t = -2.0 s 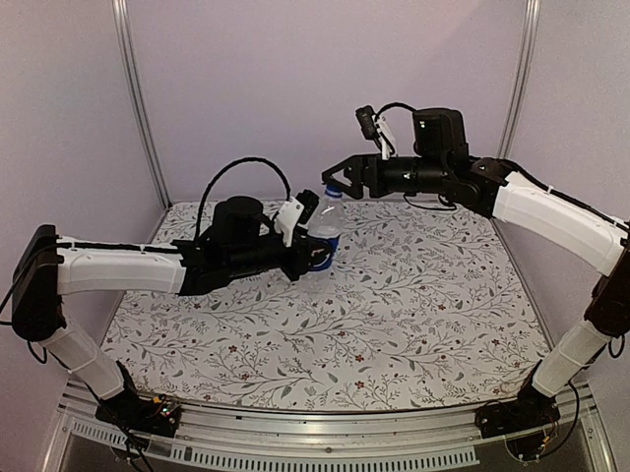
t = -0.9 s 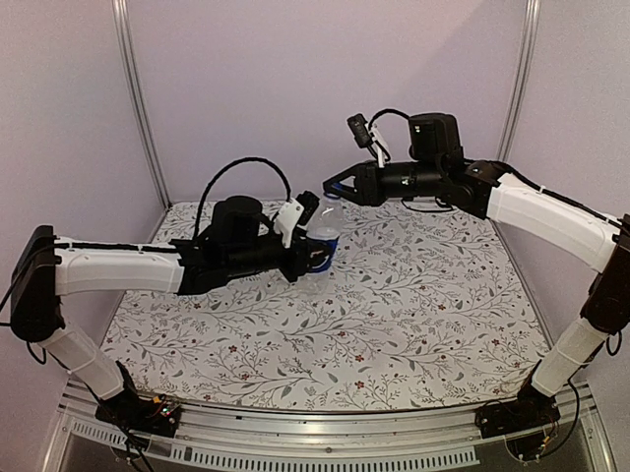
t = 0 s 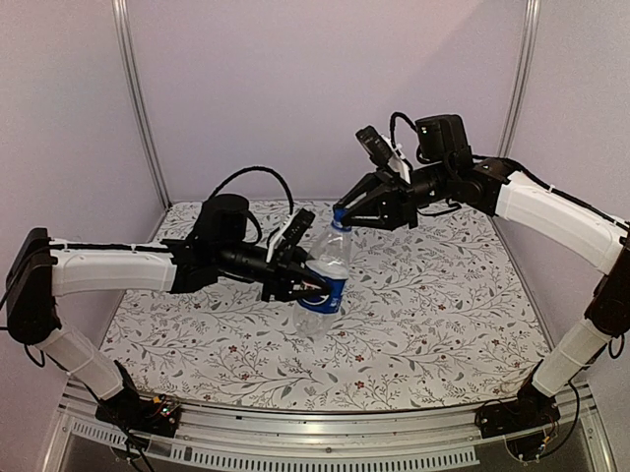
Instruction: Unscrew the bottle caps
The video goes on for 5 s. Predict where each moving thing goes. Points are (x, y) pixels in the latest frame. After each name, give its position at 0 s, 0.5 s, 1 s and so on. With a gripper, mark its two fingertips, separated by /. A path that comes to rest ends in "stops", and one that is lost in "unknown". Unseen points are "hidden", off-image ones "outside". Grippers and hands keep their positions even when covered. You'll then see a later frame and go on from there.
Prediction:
clear Pepsi bottle with blue label: (324, 278) (327, 269) (329, 252) (326, 244) (325, 243) (325, 243) (325, 244) (327, 249) (329, 274) (324, 279) (294, 243)
blue bottle cap: (342, 214) (343, 209) (344, 197) (337, 189) (338, 186) (338, 187) (338, 188) (340, 191) (350, 204) (360, 197) (380, 210)
robot's left gripper: (332, 280)/(330, 289) (332, 269)/(333, 278) (332, 255)/(339, 263) (327, 242)/(336, 250) (325, 242)/(334, 249) (324, 242)/(334, 250) (324, 244)/(333, 251) (329, 246)/(336, 255) (338, 276)/(335, 285) (336, 283)/(332, 292) (297, 239)/(300, 248)
robot's right gripper: (342, 219)/(337, 211) (344, 218)/(337, 193) (334, 166)/(356, 158) (321, 177)/(347, 175) (321, 186)/(338, 185) (320, 187)/(337, 186) (323, 187)/(333, 186) (328, 190)/(332, 187) (351, 210)/(345, 204) (355, 198)/(350, 192) (371, 210)/(375, 206)

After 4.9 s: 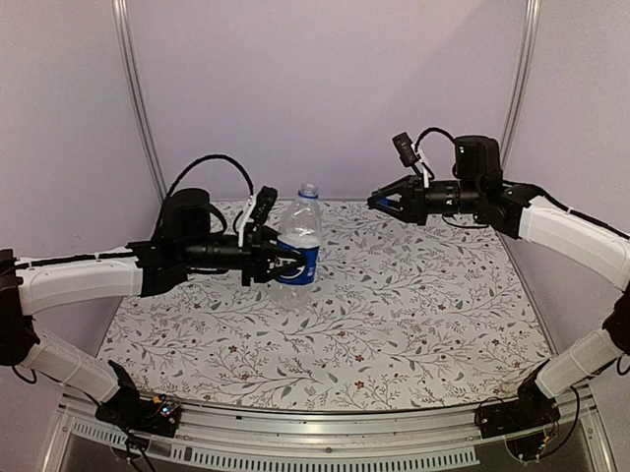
clear Pepsi bottle with blue label: (298, 249) (271, 211) (270, 211) (270, 211) (273, 218) (285, 238) (303, 251) (309, 254) (309, 254) (332, 241) (370, 223)
blue bottle cap: (382, 203) (366, 260) (351, 289) (351, 295) stops
robot's left gripper: (304, 251)/(305, 260) (274, 211)/(281, 218) (273, 211)/(281, 217) (273, 211)/(281, 217) (272, 213)/(281, 220) (284, 236)/(293, 244) (307, 255)/(314, 266) (311, 253)/(319, 264) (311, 252)/(319, 263) (303, 246)/(322, 268) (278, 228)/(303, 249)
robot's right gripper: (370, 202)/(373, 198) (352, 265)/(357, 261) (342, 293)/(348, 289) (342, 296)/(351, 289) (342, 294)/(360, 281) (331, 203)/(352, 187) (320, 188)/(336, 177) (313, 203)/(322, 196) (313, 207)/(317, 203) (325, 205)/(331, 202) (371, 180)/(380, 177)

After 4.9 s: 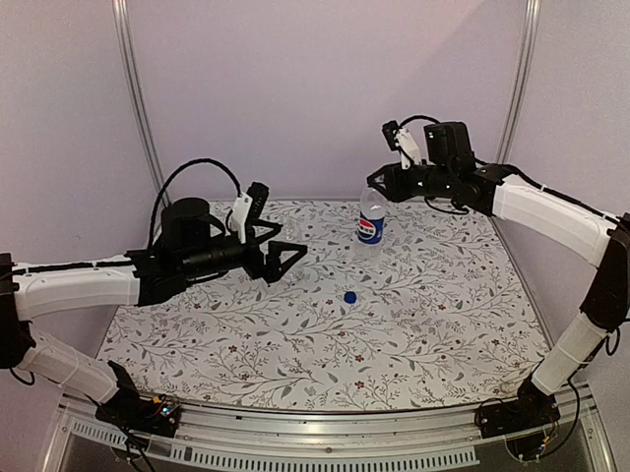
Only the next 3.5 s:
clear Pepsi bottle with blue label: (371, 222) (366, 231) (363, 238) stops
robot's left gripper: (281, 229)/(306, 250) (271, 227)/(299, 246) (268, 229)/(297, 246) (268, 230)/(296, 248) (256, 227)/(287, 241) (201, 188)/(235, 192) (185, 180)/(219, 187) (185, 180)/(219, 187)
robot's right gripper: (369, 181)/(378, 178) (362, 194)/(371, 192) (360, 201)/(369, 199) (356, 212)/(376, 206) (362, 196)/(393, 188) (420, 178)/(454, 175) (440, 184)/(475, 180) (439, 182)/(475, 179)

